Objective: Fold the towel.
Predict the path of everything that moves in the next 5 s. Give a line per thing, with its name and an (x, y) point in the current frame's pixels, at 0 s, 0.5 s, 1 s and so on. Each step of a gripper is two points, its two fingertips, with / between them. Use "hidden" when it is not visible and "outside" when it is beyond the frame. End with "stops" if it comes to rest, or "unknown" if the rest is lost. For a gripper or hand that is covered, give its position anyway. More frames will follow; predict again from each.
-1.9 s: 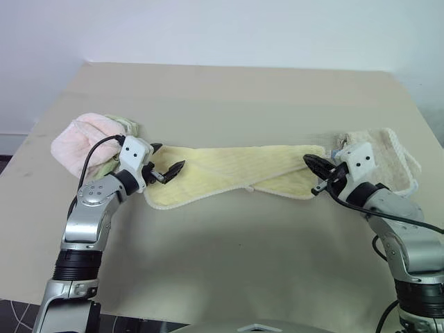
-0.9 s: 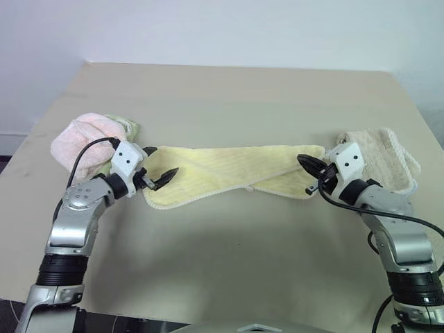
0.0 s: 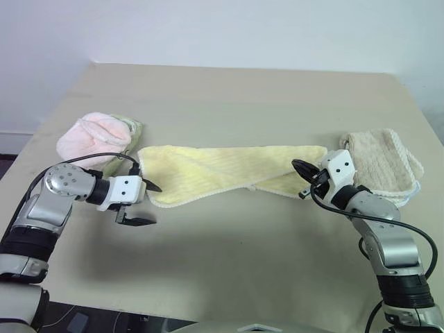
yellow towel: (230, 172) (230, 170) (230, 170) (228, 169) (222, 169) (221, 169) (219, 150) (172, 108) (178, 119) (182, 126) (181, 127)
left gripper: (162, 191)/(157, 222) (170, 194)/(169, 198) (171, 191)/(170, 195) (162, 190)/(162, 194) (166, 187)/(166, 191) (166, 188)/(166, 192) (139, 113)/(141, 117) (91, 48)/(94, 51) (123, 90)/(126, 93) (146, 121)/(149, 123) (153, 128)/(156, 130)
right gripper: (293, 160)/(291, 162) (295, 161)/(293, 163) (310, 141)/(308, 144) (318, 144)/(315, 167) (311, 140)/(309, 160) (307, 148)/(307, 154) (319, 124)/(319, 128) (378, 51)/(376, 54) (313, 109)/(309, 117) (254, 125)/(250, 152) (246, 122)/(243, 150)

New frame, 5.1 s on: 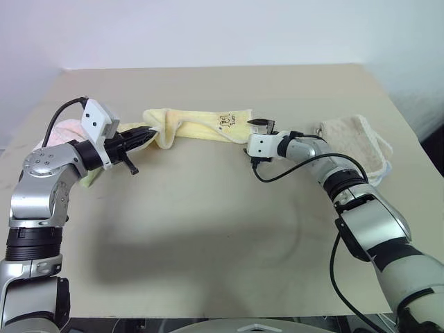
yellow towel: (180, 127) (180, 127) (180, 127) (180, 127) (184, 126) (203, 114) (217, 91) (230, 155) (221, 170) (217, 164) (219, 161)
left gripper: (154, 128)/(157, 131) (154, 128)/(158, 130) (155, 128)/(158, 130) (155, 128)/(158, 131) (149, 123)/(152, 126) (118, 87)/(121, 90) (103, 64)/(106, 67) (129, 141)/(132, 144) (111, 157)/(114, 160) (115, 146)/(119, 150) (128, 139)/(138, 149)
right gripper: (247, 121)/(243, 149) (245, 125)/(243, 146) (243, 126)/(242, 146) (243, 132)/(242, 145) (253, 129)/(253, 132) (306, 74)/(304, 78) (333, 56)/(332, 61) (317, 171)/(316, 175) (319, 185)/(318, 190) (325, 163)/(322, 169) (317, 141)/(312, 152)

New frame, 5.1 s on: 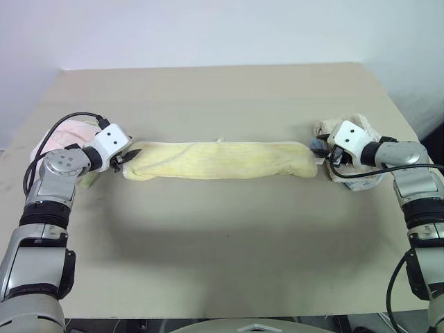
yellow towel: (219, 160) (219, 160) (219, 160) (219, 160) (219, 160) (219, 160) (219, 160) (218, 159) (193, 158) stops
left gripper: (130, 137)/(142, 149) (134, 126)/(153, 147) (152, 131)/(172, 156) (181, 151)/(194, 179) (182, 153)/(195, 180) (182, 154)/(195, 182) (180, 157)/(194, 184) (179, 157)/(194, 183) (174, 153)/(192, 177) (157, 155)/(179, 174) (132, 157)/(158, 162)
right gripper: (316, 137)/(310, 149) (313, 145)/(299, 156) (301, 161)/(287, 162) (286, 173)/(280, 166) (292, 173)/(283, 157) (297, 173)/(288, 154) (303, 169)/(300, 162) (295, 147)/(292, 144) (223, 144)/(219, 151) (215, 140)/(205, 155) (229, 134)/(221, 143)

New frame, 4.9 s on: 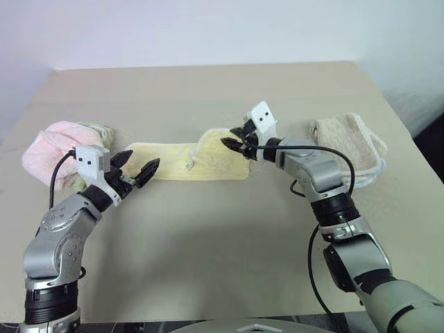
yellow towel: (190, 159) (190, 159) (190, 159) (194, 158) (201, 154) (217, 152) (224, 155) (222, 156) (221, 156) stops
left gripper: (132, 150)/(160, 158) (130, 183)/(154, 176) (137, 171)/(146, 160) (141, 162)/(145, 155) (154, 142)/(157, 142) (200, 138)/(203, 142) (236, 152)/(248, 159) (217, 136)/(238, 147) (206, 155)/(213, 158) (195, 156)/(199, 158) (181, 152)/(184, 153)
right gripper: (230, 130)/(221, 139) (225, 153)/(222, 157) (228, 125)/(225, 128) (241, 120)/(238, 123) (247, 121)/(245, 124) (259, 121)/(256, 124) (274, 121)/(271, 123) (263, 129)/(261, 131) (232, 158)/(230, 161) (227, 163)/(224, 165) (228, 162)/(225, 162)

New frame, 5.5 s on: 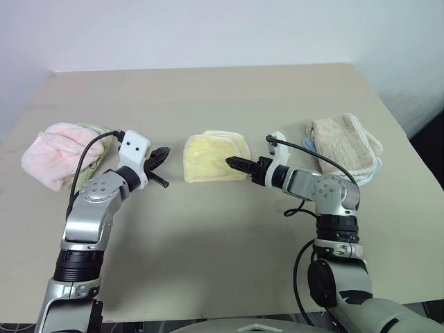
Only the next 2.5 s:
yellow towel: (216, 157) (255, 147) (304, 135) (339, 132) stops
left gripper: (167, 148)/(170, 149) (176, 150)/(178, 151) (184, 151)/(186, 152) (194, 152)/(196, 153) stops
right gripper: (228, 161)/(225, 160) (262, 156)/(260, 152) (314, 146)/(311, 143) (346, 154)/(343, 151) (323, 144)/(309, 149) (299, 134)/(274, 147)

